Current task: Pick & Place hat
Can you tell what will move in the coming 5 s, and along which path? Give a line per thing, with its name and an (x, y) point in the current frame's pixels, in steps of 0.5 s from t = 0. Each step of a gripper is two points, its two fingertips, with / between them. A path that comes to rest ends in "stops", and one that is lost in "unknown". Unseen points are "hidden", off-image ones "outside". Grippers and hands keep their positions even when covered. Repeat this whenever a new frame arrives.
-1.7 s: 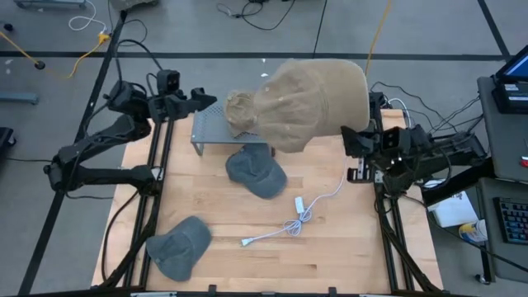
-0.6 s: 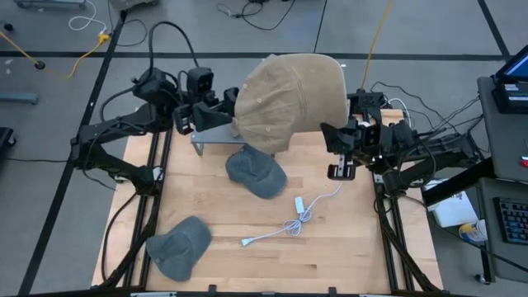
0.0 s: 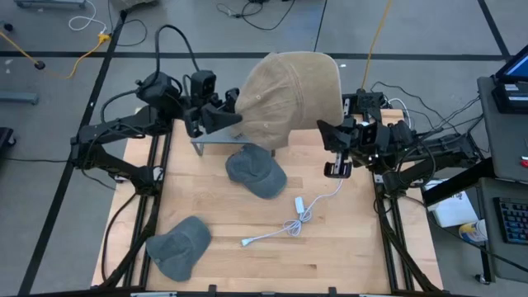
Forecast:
tan baseball cap: (287, 97) (283, 107) (278, 118) (270, 115) (261, 108) (253, 101) (256, 86) (258, 86) (257, 101) (257, 107) (256, 112)
robot's left gripper: (256, 108)/(242, 118) (253, 106)/(246, 109) (245, 100)/(245, 100) (237, 92)/(237, 92) (241, 80)/(240, 80) (248, 70)/(248, 70) (250, 52)/(250, 51) (251, 63)/(250, 63) (255, 79)/(254, 79) (254, 84)/(254, 84) (246, 90)/(247, 92)
robot's right gripper: (321, 119)/(321, 118) (319, 120)/(319, 120) (304, 137)/(306, 126) (333, 184)/(328, 169) (354, 192)/(347, 178) (354, 192)/(347, 177) (354, 192)/(347, 177) (353, 192)/(347, 177) (342, 186)/(338, 171) stops

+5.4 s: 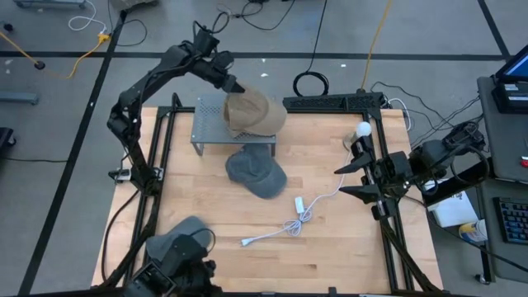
robot's left gripper: (239, 89)/(244, 92) (223, 81)/(232, 84) (196, 100)/(209, 102) (188, 120)/(204, 120) (195, 146)/(212, 143) (189, 189)/(208, 185) (179, 219)/(196, 216) (176, 240)/(193, 238) (177, 248)/(193, 248) (177, 252)/(192, 253) (180, 254)/(185, 255)
robot's right gripper: (341, 187)/(336, 173) (340, 187)/(336, 173) (337, 182)/(334, 168) (334, 178)/(332, 164) (333, 176)/(331, 161) (333, 176)/(331, 161) (328, 181)/(326, 167) (320, 194)/(318, 180) (336, 224)/(329, 210) stops

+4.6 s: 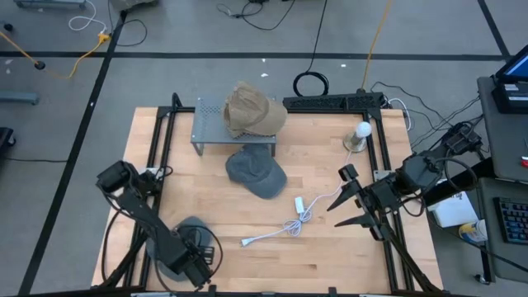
gray baseball cap: (179, 247) (182, 245) (195, 230) (227, 194) (252, 168) (262, 165) (271, 170) (277, 186) (284, 179) (317, 140) (348, 102)
robot's left gripper: (177, 252)/(192, 253) (181, 255)/(183, 255) (187, 235)/(187, 235) (219, 201)/(219, 202) (241, 174)/(241, 174) (254, 169)/(254, 169) (254, 176)/(254, 176) (254, 187)/(254, 187) (257, 187)/(257, 191) (255, 152)/(263, 173) (271, 126)/(275, 130)
robot's right gripper: (336, 225)/(328, 211) (335, 223)/(329, 213) (338, 206)/(331, 197) (336, 182)/(328, 177) (317, 166)/(318, 168) (300, 166)/(300, 175) (303, 169)/(299, 179) (292, 177)/(291, 185) (293, 183)/(293, 183) (330, 146)/(330, 146) (351, 134)/(351, 134)

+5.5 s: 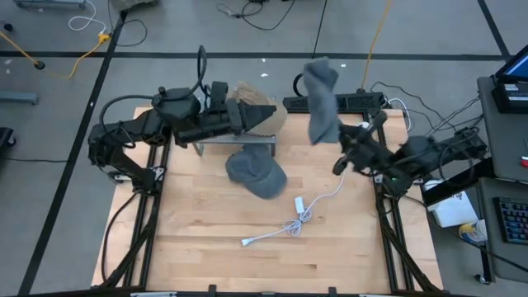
gray baseball cap: (323, 101) (308, 108) (297, 114) (296, 117) (295, 118) (254, 122) (240, 116) (237, 106) (220, 101) (212, 97) (207, 94)
robot's left gripper: (272, 111)/(276, 108) (271, 114)/(277, 111) (272, 122)/(278, 121) (273, 123)/(276, 123) (274, 123)/(274, 123) (258, 115)/(258, 115) (236, 101)/(236, 101) (226, 99)/(226, 99) (204, 87)/(204, 87) (187, 75)/(187, 75) (198, 85)/(198, 85)
robot's right gripper: (330, 123)/(330, 123) (306, 129)/(306, 129) (309, 131)/(309, 131) (310, 133)/(310, 133) (309, 134)/(310, 133) (324, 151)/(332, 142) (326, 159)/(334, 150) stops

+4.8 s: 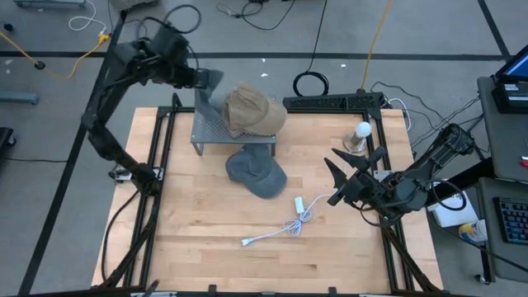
gray baseball cap: (208, 95) (205, 92) (186, 96) (205, 106) (208, 109) (207, 112) stops
robot's left gripper: (196, 81)/(196, 81) (194, 82)/(194, 82) (183, 79)/(183, 79) (207, 88)/(207, 88) (214, 86)/(214, 86) (223, 97)/(223, 97) (229, 99)/(230, 99) (224, 98)/(232, 96) (226, 105)/(237, 104) (241, 143)/(249, 145) (231, 166)/(241, 170)

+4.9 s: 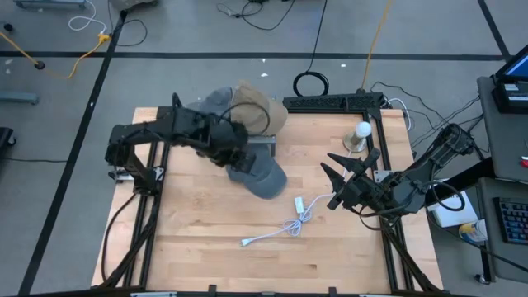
blue-gray baseball cap: (257, 170) (257, 170) (259, 172) (262, 175) (264, 178) (259, 178) (248, 176) (242, 172) (232, 166) (225, 159) (243, 157)
robot's left gripper: (236, 162)/(245, 166) (225, 169)/(239, 176) (223, 158)/(237, 169) (233, 161)/(245, 172) (244, 175)/(245, 176) (249, 173)/(249, 173) (250, 170)/(250, 170) (237, 161)/(237, 161) (220, 154)/(220, 154) (210, 148)/(210, 148) (229, 144)/(229, 144)
robot's right gripper: (322, 163)/(328, 155) (322, 163)/(328, 155) (321, 163)/(327, 155) (319, 167)/(324, 159) (319, 167)/(324, 158) (316, 175)/(324, 162) (316, 172)/(323, 160) (312, 175)/(316, 166) (294, 168)/(296, 169) (281, 159)/(278, 167) (271, 161)/(267, 170)

